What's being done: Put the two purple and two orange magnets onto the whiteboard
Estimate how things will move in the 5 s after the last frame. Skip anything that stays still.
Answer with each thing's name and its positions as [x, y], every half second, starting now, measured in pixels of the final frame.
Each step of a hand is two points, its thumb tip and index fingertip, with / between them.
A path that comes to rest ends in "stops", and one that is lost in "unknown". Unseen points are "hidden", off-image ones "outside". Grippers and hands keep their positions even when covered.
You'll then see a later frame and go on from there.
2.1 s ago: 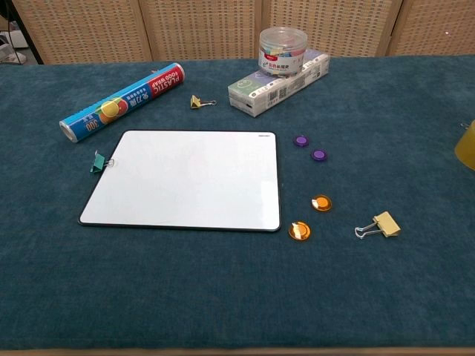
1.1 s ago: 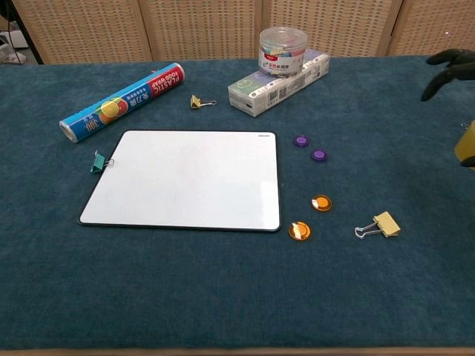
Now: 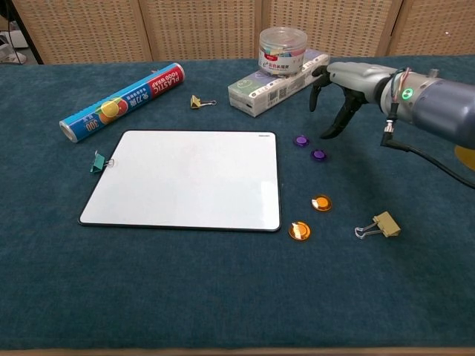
purple round magnet: [301, 141] [301, 141] [301, 141] [301, 141] [300, 140] [298, 140] [290, 130] [239, 134] [219, 147] [220, 156] [220, 156]
five-fingered robot hand: [322, 136]/[312, 110] [310, 142]/[301, 119] [308, 146]/[303, 125] [307, 148]/[304, 130] [304, 147]/[302, 131] [301, 147]/[299, 133] [293, 137]/[290, 123] [243, 141]/[239, 126] [224, 152]/[218, 140] [255, 161]/[243, 138] [310, 156]/[297, 135]

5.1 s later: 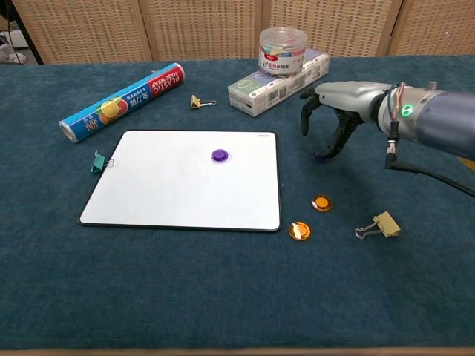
purple round magnet: [321, 156] [321, 156] [321, 156] [320, 156] [321, 154] [307, 150] [262, 147] [250, 152] stops
five-fingered robot hand: [317, 155]/[304, 134] [325, 165]/[313, 145] [324, 164]/[314, 145] [321, 164]/[314, 148] [322, 161]/[316, 148] [309, 157]/[302, 144] [264, 156]/[257, 142] [250, 160]/[244, 146] [251, 158]/[240, 140] [276, 152]/[259, 135] [327, 181]/[303, 155]

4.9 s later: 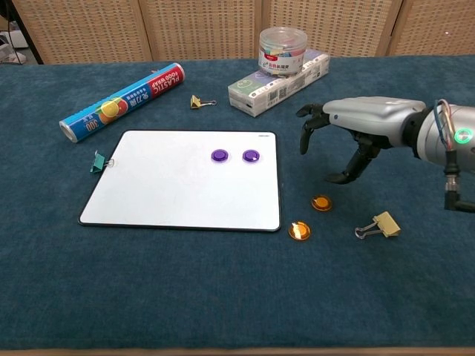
orange round magnet: [321, 202] [321, 202] [321, 202] [321, 202] [321, 202] [321, 202] [321, 205] [315, 202] [286, 188] [235, 181] [214, 191]
five-fingered robot hand: [327, 179]/[303, 153] [328, 191]/[305, 165] [333, 202]/[315, 177] [336, 211]/[321, 189] [332, 214]/[317, 192] [330, 214]/[317, 193] [328, 214]/[318, 196] [322, 210]/[313, 192] [292, 197]/[285, 178] [241, 192]/[236, 173] [220, 198]/[215, 179]

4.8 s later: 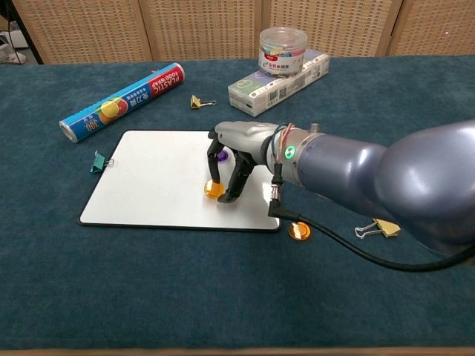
orange round magnet: [214, 189] [214, 196] stops
orange round magnet: [299, 231] [299, 231] [299, 231] [299, 231] [299, 231] [299, 231] [299, 231] [299, 231] [300, 231] [301, 232] [292, 220]
five-fingered robot hand: [220, 200]/[216, 181] [221, 196]/[213, 176] [265, 206]/[248, 181] [303, 224]/[282, 195] [311, 237]/[290, 209] [306, 244]/[285, 217] [303, 246]/[286, 220] [301, 247]/[289, 222] [300, 246]/[291, 224] [300, 244]/[293, 224] [291, 232]/[284, 212]

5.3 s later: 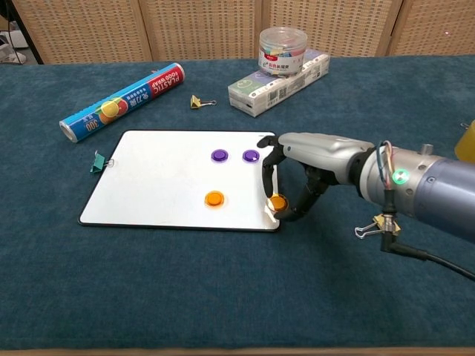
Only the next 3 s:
orange round magnet: [278, 203] [254, 191] [246, 192] [247, 194] stops
five-fingered robot hand: [276, 216]/[269, 196] [251, 203]/[246, 184] [244, 203]/[240, 185] [245, 205]/[240, 188] [246, 203]/[240, 187] [248, 193]/[238, 179] [258, 165]/[245, 149]

